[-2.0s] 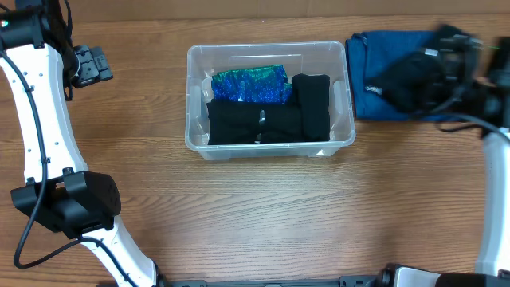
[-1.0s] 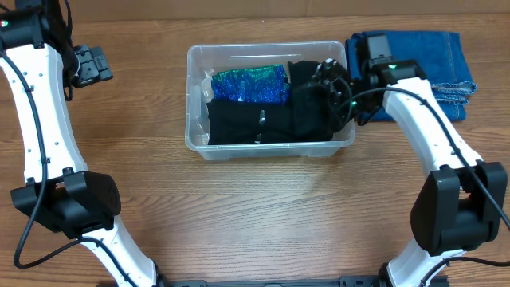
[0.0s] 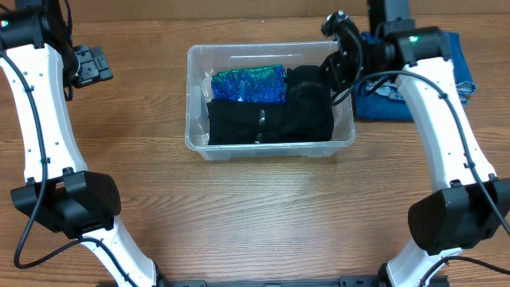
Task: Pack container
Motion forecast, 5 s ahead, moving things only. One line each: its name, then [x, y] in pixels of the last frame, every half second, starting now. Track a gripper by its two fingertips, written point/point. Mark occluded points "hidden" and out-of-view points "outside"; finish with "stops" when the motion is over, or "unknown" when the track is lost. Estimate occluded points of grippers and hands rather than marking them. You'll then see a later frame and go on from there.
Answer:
robot's right gripper: [321, 77]/[321, 77] [317, 111]/[317, 111] [320, 118]/[320, 118] [287, 80]/[314, 69] [295, 98]/[295, 98] [302, 98]/[303, 98] [374, 49]/[411, 70] [403, 74]/[422, 106] [397, 85]/[409, 118] [398, 93]/[405, 109] [402, 103]/[406, 108]

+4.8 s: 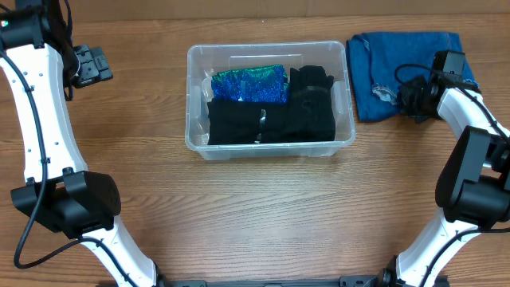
folded blue jeans: [409, 75] [413, 88] [417, 77] [350, 75] [295, 70] [282, 62] [272, 63] [272, 70] [277, 87] [279, 95] [278, 95]
robot's right gripper: [401, 100]/[404, 105] [419, 86]/[423, 91] [434, 64]/[439, 69] [374, 59]/[379, 65] [282, 58]/[288, 62] [267, 48]/[272, 53] [257, 49]/[262, 53] [252, 54]/[265, 62] [273, 105]/[287, 112] [284, 128]/[287, 129] [306, 95]/[306, 95]

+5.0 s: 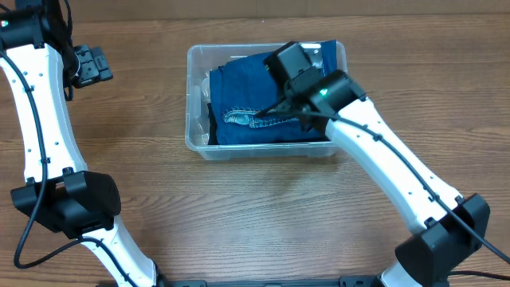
robot's left gripper: [59, 93]/[104, 78] [59, 93]/[104, 78] [59, 93]/[104, 78] [59, 93]/[104, 78] [59, 93]/[104, 78] [59, 93]/[104, 78] [59, 93]/[104, 78] [59, 93]/[104, 78] [59, 93]/[104, 78] [59, 93]/[104, 78] [22, 76]/[76, 56]
robot's right gripper: [306, 95]/[306, 95] [313, 107]/[313, 107] [302, 93]/[322, 93] [319, 91]/[371, 94] [350, 45]/[405, 49] [394, 120]/[441, 123] [372, 154]/[412, 154] [366, 160]/[405, 160] stops

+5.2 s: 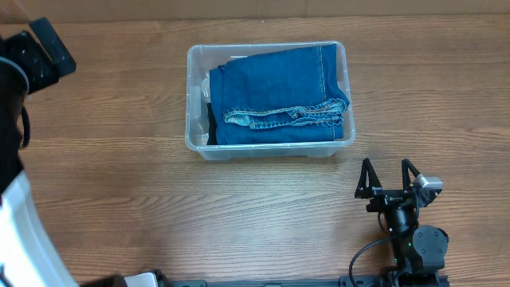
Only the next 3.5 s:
robot's left gripper: outside/[51, 35] [9, 89]/[74, 68] [84, 148]/[134, 137] [105, 165]/[148, 155] [114, 176]/[154, 164] stops

